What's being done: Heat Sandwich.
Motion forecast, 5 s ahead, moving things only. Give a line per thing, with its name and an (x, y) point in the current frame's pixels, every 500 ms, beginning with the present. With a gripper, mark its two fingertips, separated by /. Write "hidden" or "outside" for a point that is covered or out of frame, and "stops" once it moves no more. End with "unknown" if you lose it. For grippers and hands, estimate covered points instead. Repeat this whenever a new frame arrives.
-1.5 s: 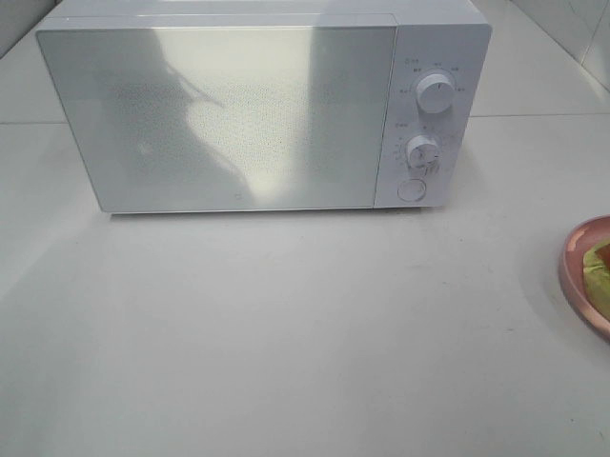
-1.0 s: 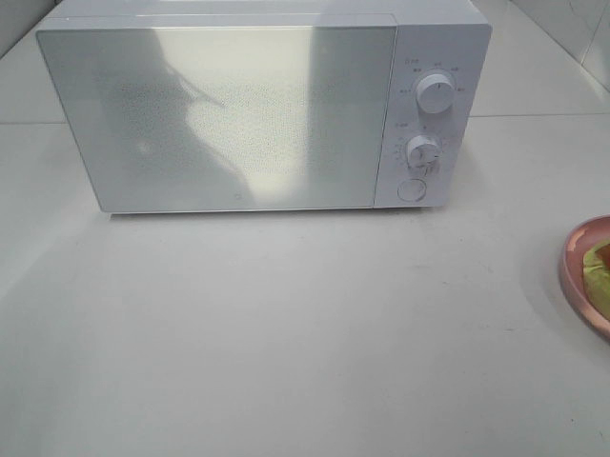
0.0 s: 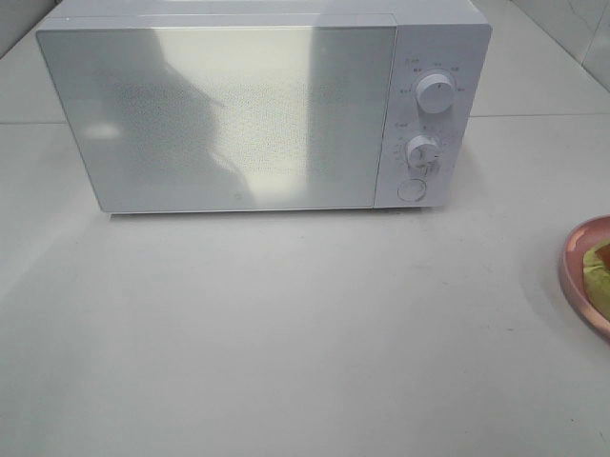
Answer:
black robot gripper: outside outside outside outside (545, 91)/(551, 76) (519, 118)/(525, 100) (476, 163)/(481, 148) (449, 193)/(454, 180) (439, 211)/(443, 198) (450, 220)/(453, 202) (462, 228)/(463, 206)

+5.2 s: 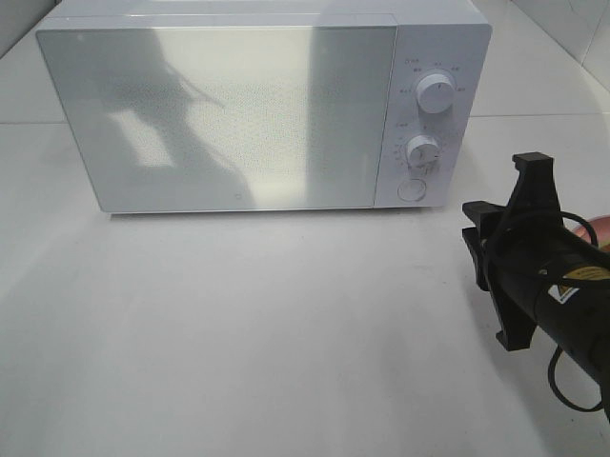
white microwave door: (227, 120) (227, 120) (227, 120) (227, 120) (227, 120) (227, 120) (227, 120) (207, 157) (164, 197) (144, 208) (143, 209)
black robot gripper: (466, 231)/(467, 208) (461, 240)/(461, 225) (447, 237)/(447, 229) (422, 218)/(422, 211) (416, 198)/(416, 193) (411, 193)/(411, 189) (406, 193)/(406, 188) (403, 192)/(403, 188) (404, 192)/(404, 187) (411, 193)/(411, 187) (423, 201)/(424, 196)

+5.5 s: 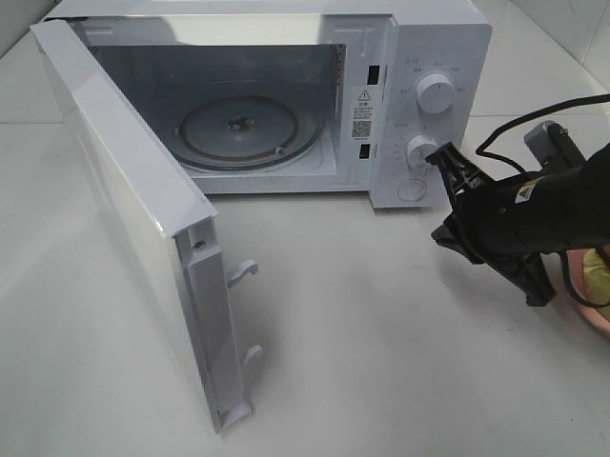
black robot gripper: (434, 237)/(437, 232) (459, 280)/(477, 270) (490, 291)/(516, 275) (521, 303)/(556, 280) (544, 310)/(586, 281) (531, 300)/(582, 270) (541, 305)/(586, 278) (557, 313)/(593, 291) (570, 310)/(590, 294) (580, 314)/(595, 299) (590, 311)/(601, 297)

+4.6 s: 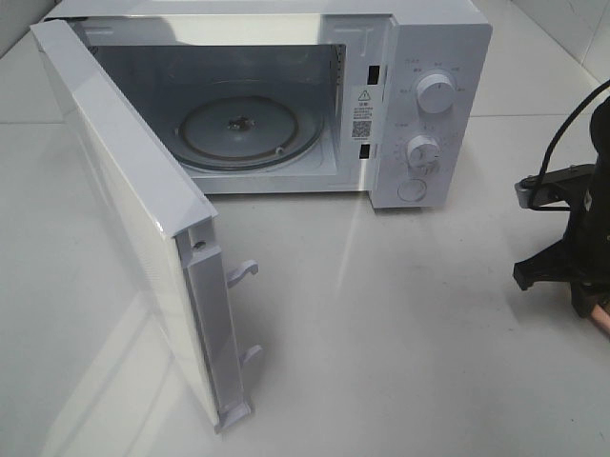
pink plate with sandwich: (608, 277) (608, 271) (608, 269) (608, 267) (580, 273) (540, 267) (491, 256) (436, 245) (380, 234) (342, 222) (350, 218)
black robot gripper: (582, 315)/(597, 300) (592, 309)/(602, 296) (585, 309)/(596, 296) (578, 308)/(589, 295) (542, 323)/(553, 309) (516, 325)/(524, 309) (488, 317)/(495, 300) (457, 304)/(464, 287) (427, 291)/(433, 274) (408, 267)/(414, 251) (423, 256)/(428, 240)

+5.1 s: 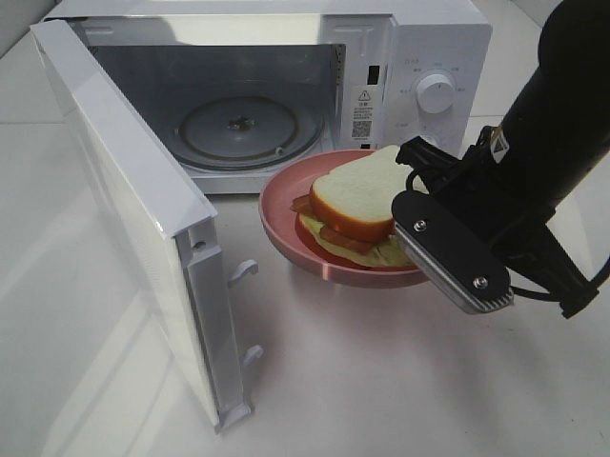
pink plate with sandwich: (353, 217) (324, 208) (292, 177) (263, 162) (244, 151) (236, 135) (235, 128) (236, 120) (240, 119) (244, 120) (246, 120)
black robot gripper: (427, 254)/(432, 238) (396, 244)/(400, 229) (357, 211)/(362, 196) (324, 192)/(329, 178) (299, 180)/(303, 166) (281, 163)/(286, 149) (271, 156)/(275, 142) (262, 150)/(267, 136) (261, 151)/(267, 131) (261, 154)/(269, 126) (269, 160)/(276, 124)

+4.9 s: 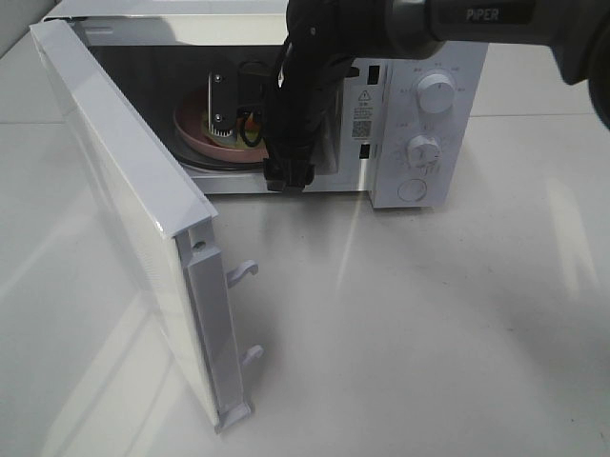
black robot gripper: (264, 156)/(272, 123) (287, 174)/(295, 129) (316, 195)/(325, 144) (344, 211)/(355, 159) (386, 244)/(400, 191) (472, 265)/(515, 200) (524, 278)/(583, 206) outside outside outside outside

